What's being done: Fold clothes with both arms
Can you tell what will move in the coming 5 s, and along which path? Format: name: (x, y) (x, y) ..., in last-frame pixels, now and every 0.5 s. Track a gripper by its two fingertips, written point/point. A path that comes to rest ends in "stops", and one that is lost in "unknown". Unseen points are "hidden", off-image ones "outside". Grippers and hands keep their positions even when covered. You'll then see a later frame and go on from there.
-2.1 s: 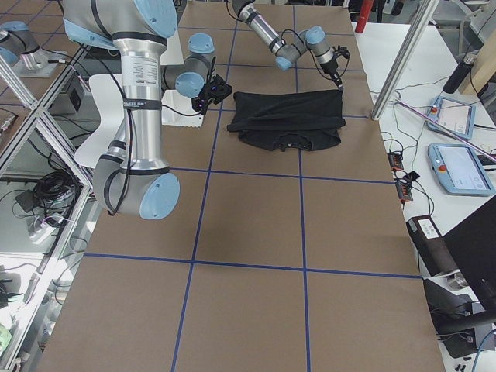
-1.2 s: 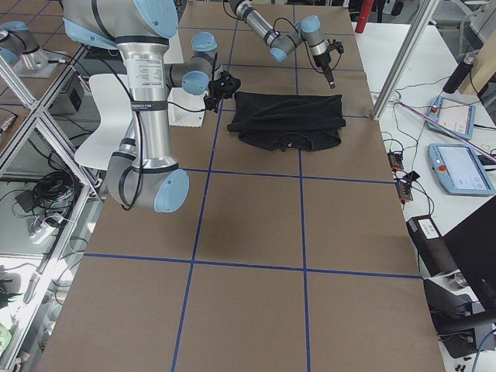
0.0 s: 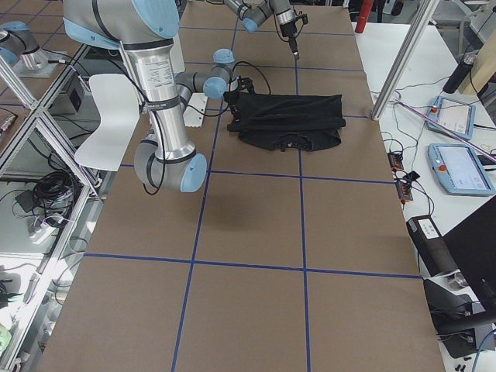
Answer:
robot's right gripper: (233, 114)/(237, 123) (236, 119)/(240, 125) (235, 122)/(239, 128) (237, 126)/(237, 126) (239, 124)/(239, 124) (223, 131)/(223, 131) (226, 129)/(227, 134) (230, 116)/(233, 126) (230, 119)/(232, 125) (229, 123)/(230, 126) (229, 124)/(230, 127)

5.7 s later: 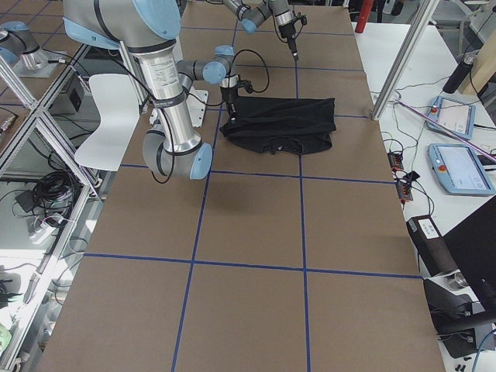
robot's left gripper: (295, 57)/(296, 61) (295, 57)/(296, 60) (295, 57)/(296, 61) (295, 57)/(296, 61) (295, 57)/(296, 61) (295, 57)/(296, 61) (295, 57)/(296, 61) (295, 57)/(296, 61) (286, 65)/(290, 66) (250, 82)/(255, 82) (227, 94)/(230, 96)
robot's right gripper: (232, 125)/(232, 125) (224, 135)/(224, 136) (231, 126)/(228, 133) (240, 128)/(228, 139) (243, 135)/(229, 145) (239, 136)/(224, 146) (236, 139)/(226, 146) (231, 142)/(230, 142) (229, 137)/(229, 137) stops

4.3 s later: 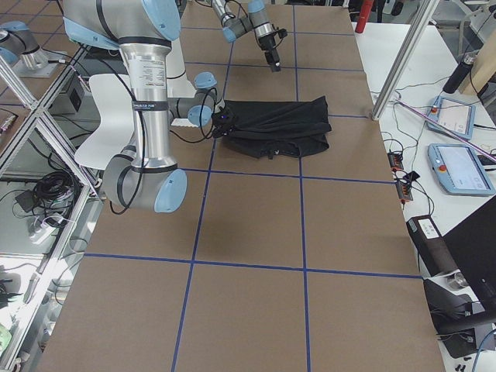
black garment: (274, 127) (274, 127) (274, 127) (274, 127) (277, 127) (283, 125) (290, 125) (295, 124) (301, 123) stops
robot's left gripper: (268, 75)/(272, 74) (234, 90)/(238, 91) (223, 99)/(226, 100) (223, 103)/(225, 104) (223, 100)/(223, 100) (244, 83)/(244, 83) (279, 79)/(279, 79) (313, 88)/(313, 88) (332, 80)/(337, 81) (321, 67)/(326, 68) (304, 42)/(301, 46)
robot's right gripper: (229, 136)/(228, 136) (229, 135)/(228, 135) (229, 135)/(228, 135) (228, 135)/(228, 135) (229, 132)/(228, 132) (242, 125)/(242, 126) (275, 123)/(274, 123) (310, 130)/(310, 130) (342, 119)/(335, 126) (343, 119)/(331, 132) (324, 143)/(315, 159)

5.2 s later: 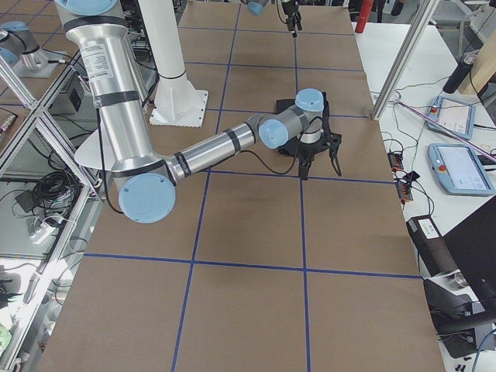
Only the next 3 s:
robot's left gripper: (300, 30)/(295, 37) (296, 3)/(289, 11) outside/(281, 4) outside/(282, 3) outside/(283, 1) stops
robot's right gripper: (311, 161)/(305, 179) (284, 196)/(283, 218) (265, 203)/(266, 227) (258, 202)/(263, 226) (255, 198)/(260, 222) (252, 195)/(256, 220) (257, 198)/(262, 222)

